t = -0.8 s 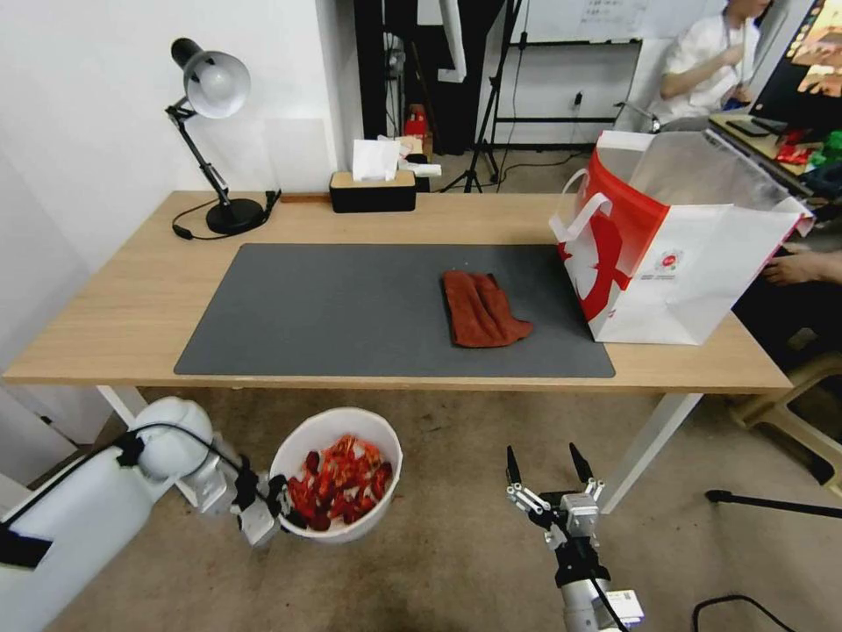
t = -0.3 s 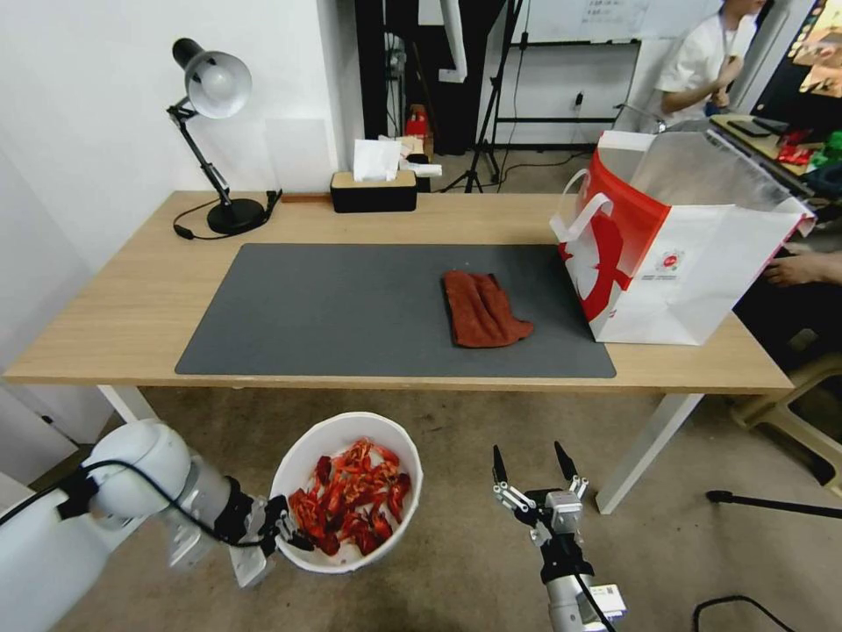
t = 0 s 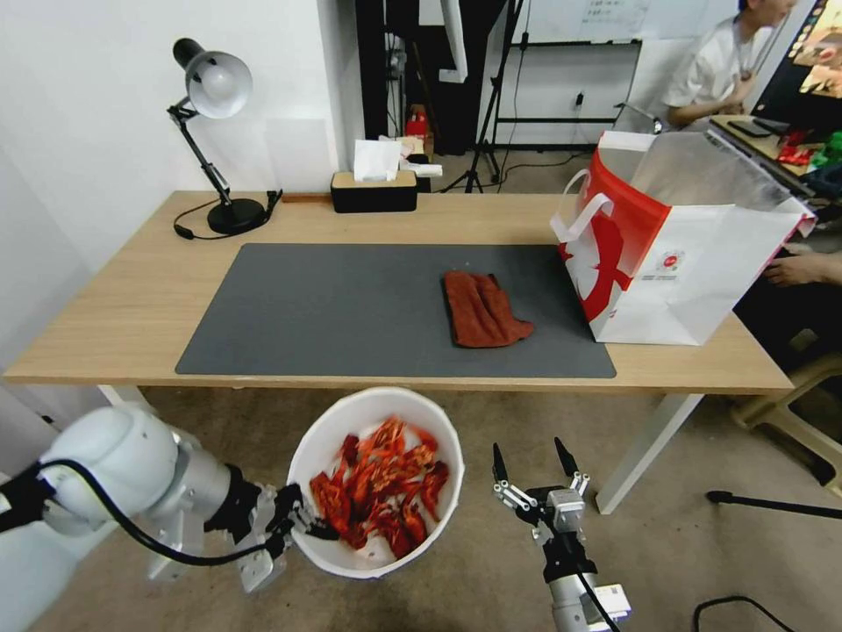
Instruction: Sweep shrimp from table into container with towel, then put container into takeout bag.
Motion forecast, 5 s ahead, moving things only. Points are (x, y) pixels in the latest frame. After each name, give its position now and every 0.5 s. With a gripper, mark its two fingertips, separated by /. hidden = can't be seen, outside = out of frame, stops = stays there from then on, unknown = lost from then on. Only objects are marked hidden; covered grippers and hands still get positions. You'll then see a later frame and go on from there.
white bowl of red shrimp: (375, 483) (368, 400) (375, 312) (453, 237) (531, 161) (609, 86) (649, 110) (689, 134) (661, 175) (645, 212) (642, 226)
robot's left gripper: (324, 545)/(324, 546) (337, 489)/(337, 490) (358, 358)/(358, 358) (440, 265)/(440, 265) (519, 201)/(519, 201) (602, 169)/(601, 169) (642, 166)/(642, 166) (638, 214)/(638, 214) (651, 199)/(638, 218) (675, 158)/(643, 216) (562, 95)/(599, 141)
robot's right gripper: (556, 441)/(497, 446) (550, 444)/(492, 455) (547, 443)/(490, 456) (548, 444)/(491, 456) (546, 446)/(489, 456) (551, 449)/(493, 459) (555, 457)/(498, 467) (553, 463)/(496, 474) (553, 466)/(496, 477) (547, 467)/(490, 479) (537, 466)/(481, 479)

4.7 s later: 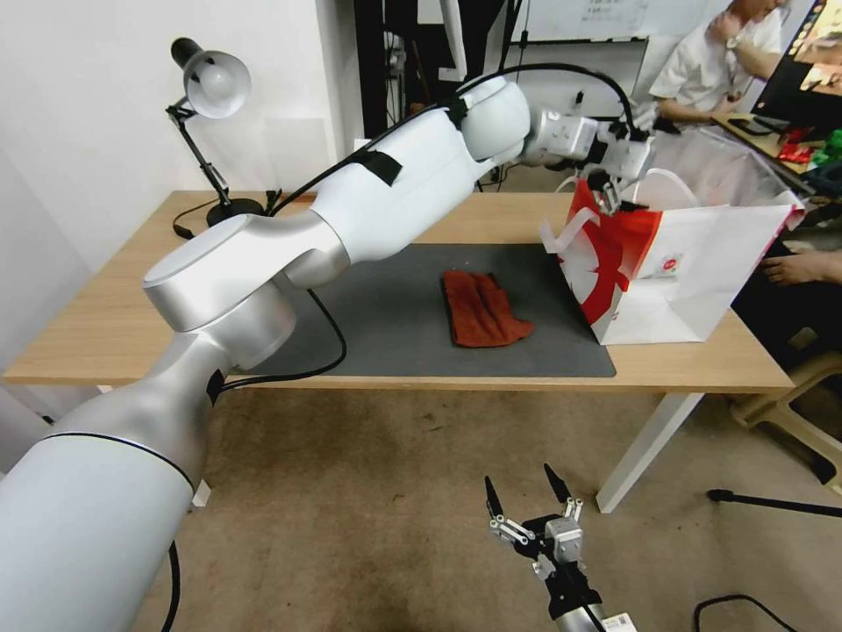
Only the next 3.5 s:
robot's left gripper: (672, 125)/(647, 198) (522, 145)/(573, 159) (540, 158)/(595, 158) (420, 230)/(468, 237) (356, 316)/(406, 333) (289, 406)/(343, 425) (275, 437)/(331, 453) (280, 440)/(335, 454)
robot's right gripper: (545, 468)/(488, 480) (535, 465)/(479, 478) (534, 465)/(478, 479) (534, 453)/(477, 467) (541, 446)/(483, 459) (567, 440)/(509, 451) (569, 436)/(512, 448) (560, 435)/(504, 449)

